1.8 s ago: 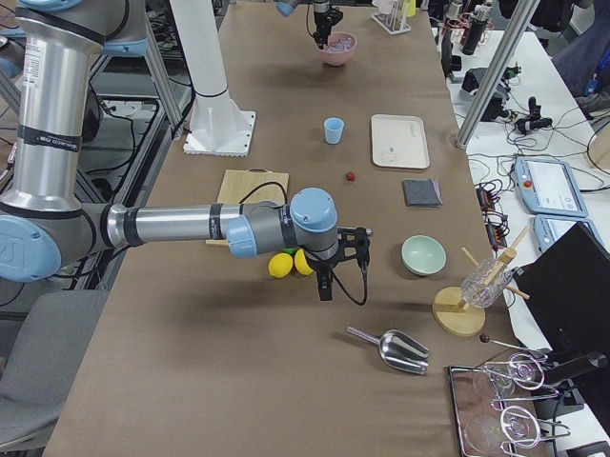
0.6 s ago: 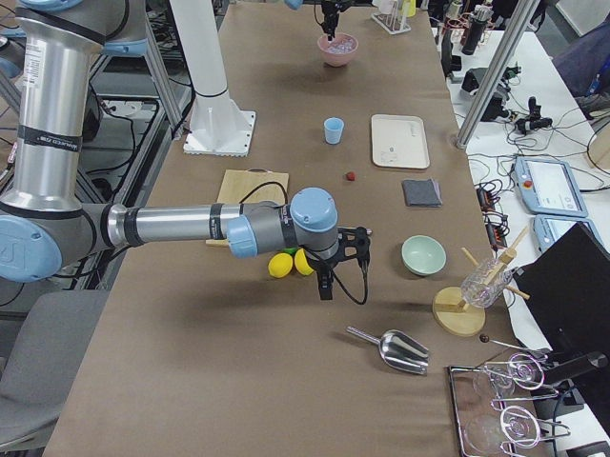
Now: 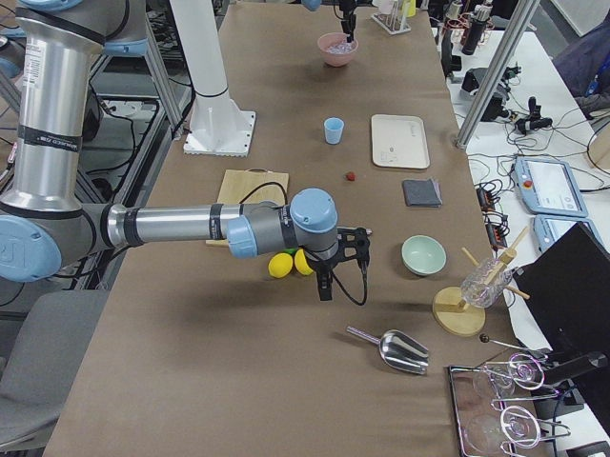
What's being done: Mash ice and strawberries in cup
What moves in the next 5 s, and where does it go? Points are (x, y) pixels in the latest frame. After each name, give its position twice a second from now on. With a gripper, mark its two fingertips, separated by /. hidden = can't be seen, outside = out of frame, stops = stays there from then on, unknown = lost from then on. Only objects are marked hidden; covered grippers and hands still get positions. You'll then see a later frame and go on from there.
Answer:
clear ice cube: (350, 42) (345, 65) (341, 87) (336, 106) (332, 113) hidden hidden hidden hidden hidden hidden
robot's left gripper: (348, 46)/(346, 47) (347, 68)/(346, 69) (341, 94)/(340, 95) (334, 113)/(333, 114) (331, 116)/(330, 118) (330, 113)/(329, 117) (332, 100)/(328, 107) (338, 65)/(332, 75) (343, 25)/(336, 34) outside/(330, 6) outside
robot's right gripper: (326, 262)/(328, 294) (326, 263)/(328, 295) (327, 263)/(327, 295) (326, 265)/(326, 297) (324, 266)/(323, 298) (325, 265)/(324, 297) (332, 251)/(334, 281) (350, 216)/(352, 243) (357, 177)/(356, 200) (351, 158)/(351, 178) (349, 159)/(348, 177)

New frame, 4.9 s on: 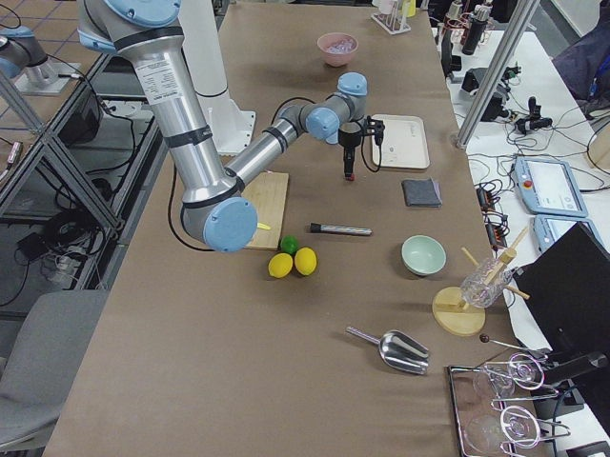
red strawberry: (350, 176) (350, 176) (350, 176) (350, 177) (349, 161) (348, 137) (348, 124) hidden hidden hidden hidden
robot's right gripper: (349, 159)/(348, 177) (353, 162)/(353, 179) (355, 166)/(354, 183) (352, 170)/(352, 184) (352, 171)/(352, 177) (353, 133)/(353, 139) (341, 114)/(342, 121) (335, 114)/(335, 122) (330, 107)/(331, 125) (342, 125)/(341, 143) (350, 165)/(351, 183)

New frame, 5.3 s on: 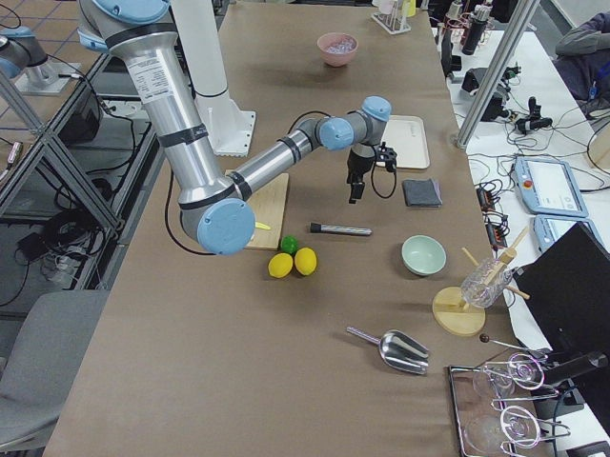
steel muddler with black tip: (341, 229) (341, 229) (341, 229) (341, 229) (341, 229) (342, 223) (346, 206) (345, 172) (345, 136) (344, 111) (342, 102)
robot's right gripper: (349, 187)/(352, 205) (360, 206)/(362, 225) (362, 217)/(362, 237) (359, 225)/(359, 240) (356, 224)/(355, 237) (354, 227)/(354, 233) (359, 207)/(359, 213) (362, 172)/(364, 178) (359, 125)/(362, 130) (350, 93)/(355, 97) (343, 72)/(348, 76)

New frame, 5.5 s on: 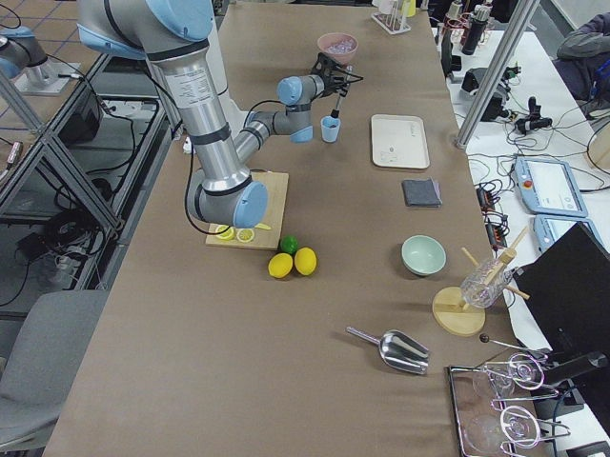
steel muddler with black tip: (341, 92) (338, 94) (335, 95) (334, 99) (336, 104) (337, 109) (336, 96) (335, 82) (329, 93) (321, 110) (318, 136)
robot's right gripper: (344, 79)/(350, 83) (335, 94)/(340, 98) (334, 90)/(339, 94) (337, 71)/(342, 75) (342, 89)/(347, 93) (343, 97)/(348, 100) (346, 79)/(352, 82) (345, 65)/(350, 70) (344, 74)/(345, 81) (337, 96)/(336, 103) (331, 141)/(329, 147)

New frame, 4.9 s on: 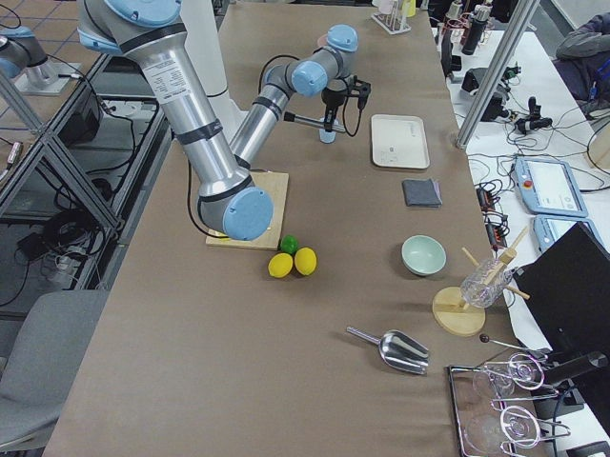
steel muddler with black tip: (315, 123) (323, 167) (330, 209) (333, 217) (337, 224) hidden hidden hidden hidden (338, 228) (338, 228)
robot's right gripper: (330, 125)/(329, 130) (336, 179)/(336, 185) (345, 214)/(345, 220) (350, 223)/(351, 229) (354, 220)/(354, 234) (356, 214)/(357, 235) (366, 220)/(368, 241) (347, 260)/(352, 287) (314, 288)/(317, 320) (292, 309)/(293, 344) (291, 310)/(291, 346)

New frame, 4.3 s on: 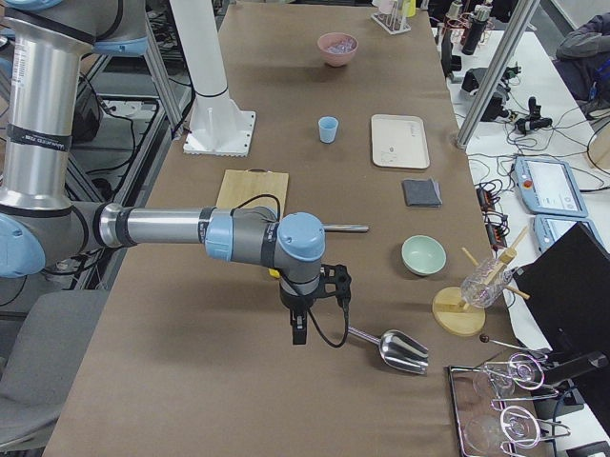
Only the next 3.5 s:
robot's right gripper: (298, 304)/(300, 338) (291, 310)/(291, 346) (291, 310)/(291, 346) (289, 308)/(289, 343) (294, 304)/(293, 339) (298, 301)/(295, 336) (304, 295)/(304, 330) (304, 291)/(304, 327)

